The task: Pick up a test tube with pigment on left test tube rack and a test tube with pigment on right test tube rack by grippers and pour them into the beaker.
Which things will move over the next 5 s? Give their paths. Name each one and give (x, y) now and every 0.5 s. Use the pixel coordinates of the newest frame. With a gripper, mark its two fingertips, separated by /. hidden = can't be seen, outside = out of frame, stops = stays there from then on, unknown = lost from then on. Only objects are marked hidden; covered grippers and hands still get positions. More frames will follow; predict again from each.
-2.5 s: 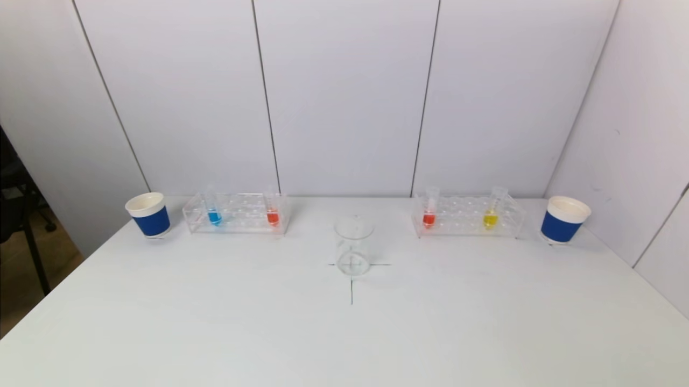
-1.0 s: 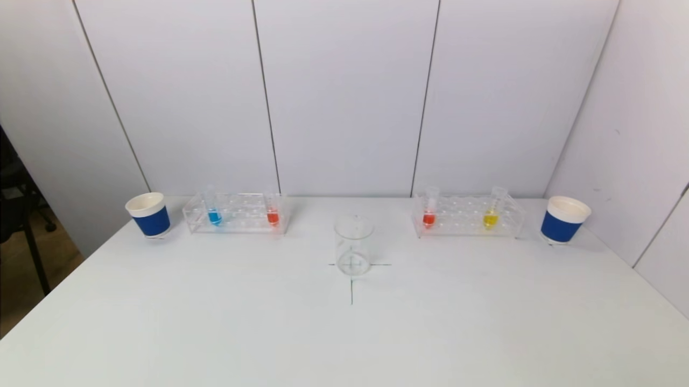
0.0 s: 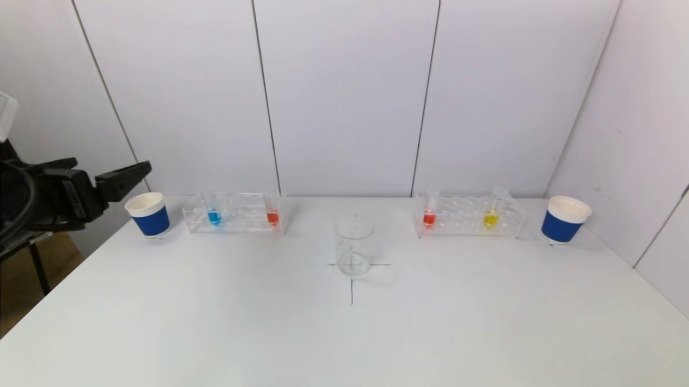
robot's left gripper: (78, 166)/(143, 167) (145, 179)/(195, 180) (179, 199)/(221, 200) (191, 205)/(230, 205) (192, 207)/(230, 208) (193, 203)/(231, 203) (196, 195)/(232, 196) stops

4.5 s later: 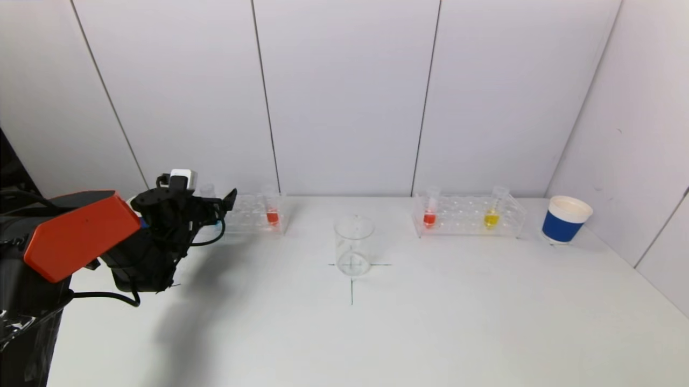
test tube with blue pigment: (212, 206) (212, 206) (212, 206) (212, 206) (212, 206) (211, 206) (211, 205) (209, 200) (205, 178) (202, 142) (229, 114)
robot's left gripper: (197, 191)/(234, 192) (198, 194)/(235, 195) (199, 194)/(235, 194) (199, 194)/(235, 194) (202, 194)/(232, 195) (213, 195)/(222, 195) (213, 195)/(222, 195) (211, 190)/(220, 190) (207, 171)/(216, 172) (200, 132)/(211, 132) (230, 102)/(241, 103)

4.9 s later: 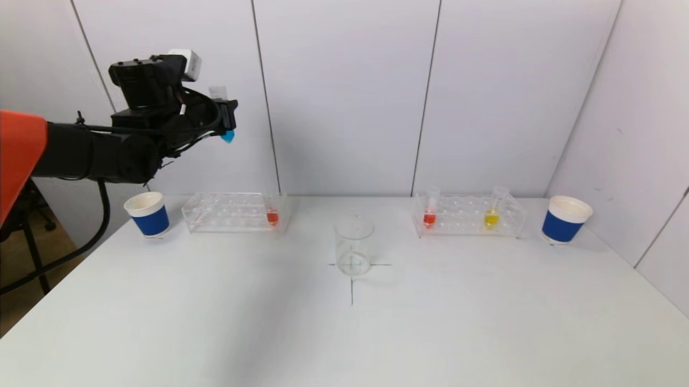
test tube with blue pigment: (223, 114) (272, 112) (298, 121) (311, 135) (321, 145) (327, 151) (331, 161) (331, 176) (332, 189) stops
robot's left gripper: (222, 103)/(233, 104) (274, 99)/(283, 101) (303, 108)/(311, 113) (319, 125)/(325, 132) (330, 135)/(334, 145) (340, 142)/(343, 153) (344, 150)/(346, 161) (347, 164)/(349, 175) (344, 180)/(343, 192) stops

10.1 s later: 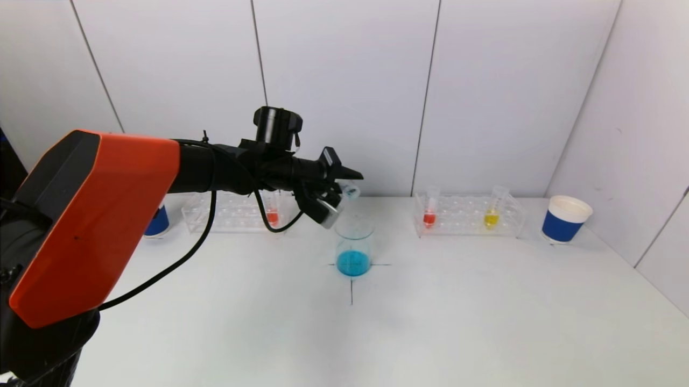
test tube with blue pigment: (346, 186) (345, 181) (331, 144) (293, 110) (236, 73) (196, 90) (156, 106) (119, 123) (125, 143) (131, 164) (137, 182)
robot's left gripper: (358, 177)/(352, 186) (356, 174)/(351, 183) (342, 140)/(342, 152) (306, 102)/(312, 113) (242, 61)/(254, 67) (145, 49)/(161, 52) (110, 81)/(125, 82) (114, 110)/(128, 110) (115, 137)/(128, 136) (124, 155)/(136, 154) (129, 173)/(141, 172)

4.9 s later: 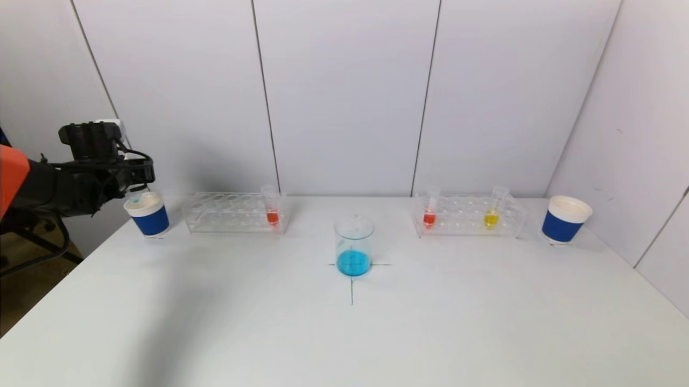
test tube with blue pigment: (136, 178) (142, 193) (146, 203) (147, 205) stops
robot's left gripper: (129, 168)/(140, 167) (135, 184)/(146, 183) (139, 193)/(150, 191) (138, 193)/(150, 192) (131, 194)/(155, 191) (119, 195)/(164, 189) (115, 187)/(161, 182) (96, 154)/(149, 150) (74, 132)/(140, 130) outside/(76, 180) outside/(23, 314)

